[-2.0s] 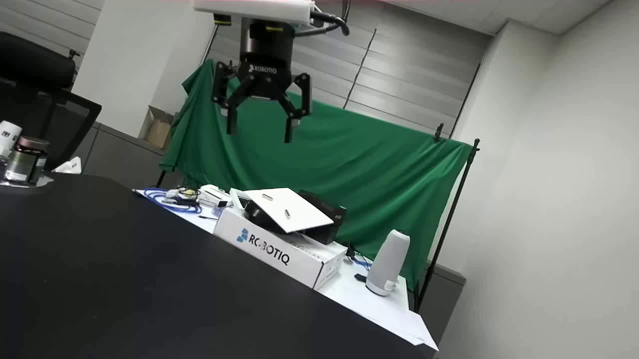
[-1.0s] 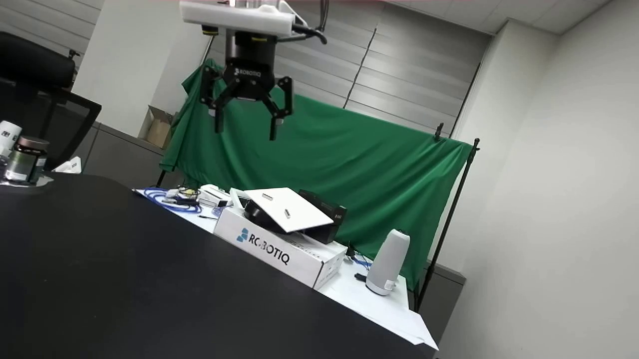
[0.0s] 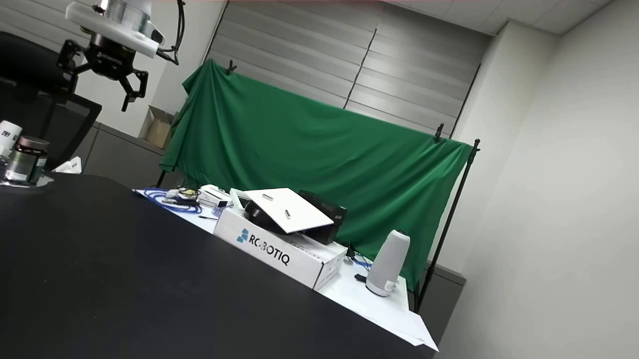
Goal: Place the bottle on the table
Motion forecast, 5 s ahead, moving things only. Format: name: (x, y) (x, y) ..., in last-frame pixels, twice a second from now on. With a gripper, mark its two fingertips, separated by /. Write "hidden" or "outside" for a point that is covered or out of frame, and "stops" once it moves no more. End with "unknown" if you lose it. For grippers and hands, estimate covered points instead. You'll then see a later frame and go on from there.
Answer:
gripper: (123, 110)/(75, 94) (126, 112)/(77, 95) (126, 112)/(77, 95) (136, 110)/(91, 97) (136, 114)/(95, 104) (120, 111)/(80, 101) (95, 113)/(52, 103) (87, 114)/(44, 105) stops

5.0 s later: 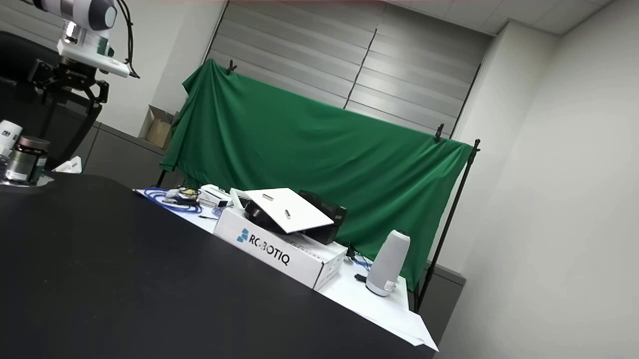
dark supplement bottle with brown cap: (27, 161) (27, 161) (27, 161) (27, 161) (27, 161) (27, 161) (27, 161) (27, 161) (27, 161) (38, 157) (62, 160)
gripper: (87, 114)/(45, 104) (87, 114)/(45, 104) (86, 116)/(44, 107) (82, 128)/(39, 119) (66, 135)/(21, 123) (58, 139)/(14, 127) (52, 142)/(7, 131) (55, 144)/(10, 133) (48, 147)/(18, 141) (55, 146)/(26, 141) (88, 135)/(62, 130)

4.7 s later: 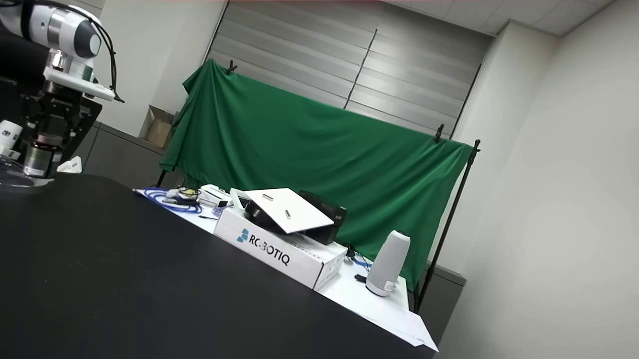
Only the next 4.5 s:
dark supplement bottle with brown cap: (43, 156) (72, 162) (101, 169) (122, 175) (125, 181) (125, 187) (128, 224) (123, 243) (115, 254) (108, 265)
gripper: (63, 144)/(35, 138) (102, 136)/(77, 131) (129, 153)/(105, 148) (143, 165)/(118, 160) (144, 167)/(117, 162) (144, 172)/(118, 166) (152, 206)/(122, 200) (148, 239)/(112, 233) (141, 245)/(92, 236) (168, 207)/(108, 198)

